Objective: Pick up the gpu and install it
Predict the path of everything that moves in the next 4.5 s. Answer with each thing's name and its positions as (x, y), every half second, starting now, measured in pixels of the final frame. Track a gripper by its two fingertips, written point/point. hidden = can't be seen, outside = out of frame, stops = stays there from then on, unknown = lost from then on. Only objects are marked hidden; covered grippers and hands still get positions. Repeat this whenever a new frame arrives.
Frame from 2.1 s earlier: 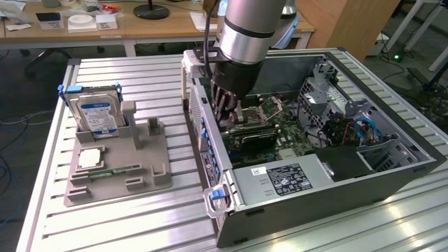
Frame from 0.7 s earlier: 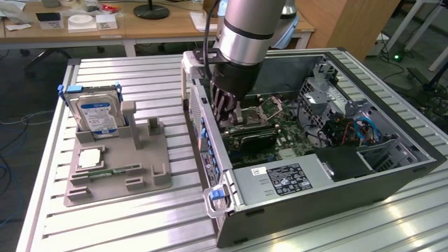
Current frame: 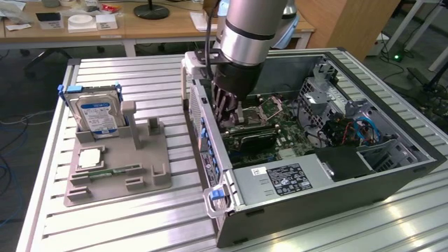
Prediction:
gripper: (219, 132)/(219, 132) (221, 131)/(221, 131) (224, 131)/(224, 131) (228, 130)/(228, 130) (232, 130)/(232, 130) (237, 130)/(237, 130) (243, 130)/(243, 130) (248, 129)/(248, 129) stops

